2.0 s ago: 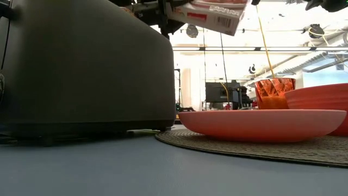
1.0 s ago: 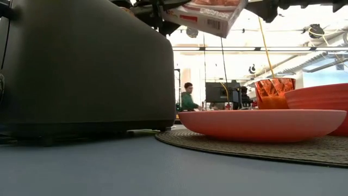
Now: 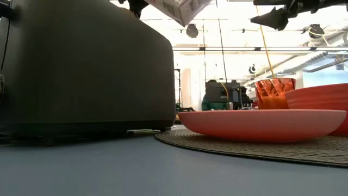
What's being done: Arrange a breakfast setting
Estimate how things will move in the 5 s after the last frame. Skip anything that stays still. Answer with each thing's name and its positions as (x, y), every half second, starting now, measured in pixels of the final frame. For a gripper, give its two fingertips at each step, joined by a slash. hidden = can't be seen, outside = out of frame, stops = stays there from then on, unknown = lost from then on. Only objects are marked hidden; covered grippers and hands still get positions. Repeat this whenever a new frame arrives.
cereal box: (181, 7) (178, 5) (174, 4) hidden (184, 5) (187, 8) (189, 11) (188, 12) (180, 10) (181, 9) (190, 11)
robot's left gripper: outside outside outside outside outside outside (164, 3)/outside (164, 4)/outside outside outside outside
robot's right gripper: (253, 4)/(251, 21) (253, 4)/(251, 21) (250, 15)/(254, 26) (249, 17)/(254, 27) (249, 25)/(256, 32) (250, 29)/(259, 35) (248, 18)/(255, 28) (248, 19)/(255, 28) (248, 19)/(255, 28) (246, 21)/(253, 31) (246, 20)/(251, 30)

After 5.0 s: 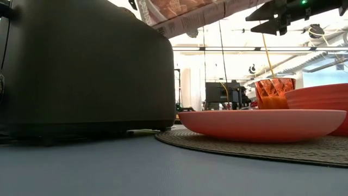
cereal box: (190, 11) (198, 11) (204, 11) stops
robot's left gripper: outside (158, 2)/outside (158, 4)/outside (158, 5)/outside (158, 5)/outside (158, 5)/outside (158, 5)/outside (159, 7)/outside (159, 9)/outside (159, 9)/outside (160, 12)/outside
robot's right gripper: (246, 20)/(251, 30) (254, 6)/(256, 20) outside/(266, 4) outside outside outside/(238, 1) outside outside outside stops

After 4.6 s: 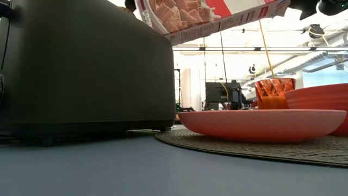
cereal box: (204, 15) (205, 13) (205, 12) (206, 10) (206, 9) stops
robot's left gripper: (159, 10)/outside (159, 12)/outside (157, 7)/outside (156, 5)/outside (158, 5)/outside (155, 12)/outside (164, 10)/outside (166, 7)/outside (166, 9)/outside (171, 11)/outside (173, 9)/outside

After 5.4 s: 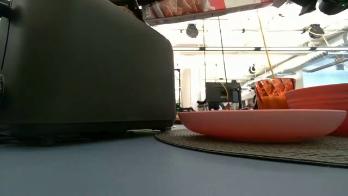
cereal box: (203, 7) (206, 7) (203, 7) (182, 5) (175, 4) (183, 5) (191, 5) (198, 5) (160, 3) (141, 1) (158, 1)
robot's left gripper: (173, 8)/outside (173, 9)/outside (173, 9)/outside outside outside (164, 1)/outside (164, 2)/outside (164, 2)/outside outside outside outside
robot's right gripper: outside outside outside outside outside/(243, 5) outside/(245, 4) outside outside (262, 16)/(260, 24) (257, 25)/(255, 32) (256, 27)/(253, 34)

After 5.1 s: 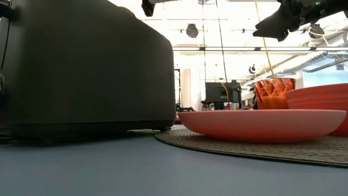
cereal box: (162, 1) (249, 13) (250, 16) (248, 20) (246, 24) (245, 26) (246, 25) (246, 27) (245, 27) (243, 23) (244, 19)
robot's left gripper: outside (190, 7)/outside (190, 11)/outside (189, 14)/outside (188, 17)/outside (187, 21)/(186, 0) (187, 21)/(186, 1) (187, 22)/(187, 2) (188, 19)/outside (186, 14)/outside (187, 10)/outside
robot's right gripper: (255, 27)/(253, 34) (254, 36)/(255, 40) (254, 36)/(255, 40) (254, 36)/(255, 40) (254, 36)/(255, 40) (254, 36)/(255, 40) (254, 36)/(255, 40) (254, 36)/(255, 40) (254, 36)/(255, 40) (256, 33)/(257, 37) (262, 37)/(264, 42)

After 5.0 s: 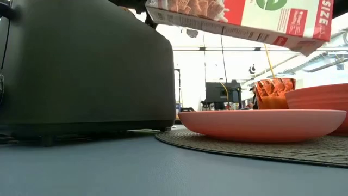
cereal box: (244, 19) (247, 12) (249, 7) hidden hidden hidden hidden hidden hidden hidden hidden
robot's left gripper: (187, 10)/outside (187, 7)/outside outside outside outside outside outside outside outside outside outside
robot's right gripper: (262, 37)/(264, 42) (262, 37)/(264, 42) (262, 37)/(264, 42) (262, 37)/(264, 42) (258, 31)/(259, 38) (242, 6)/(240, 16) outside/(229, 5) outside/(213, 3) outside outside outside

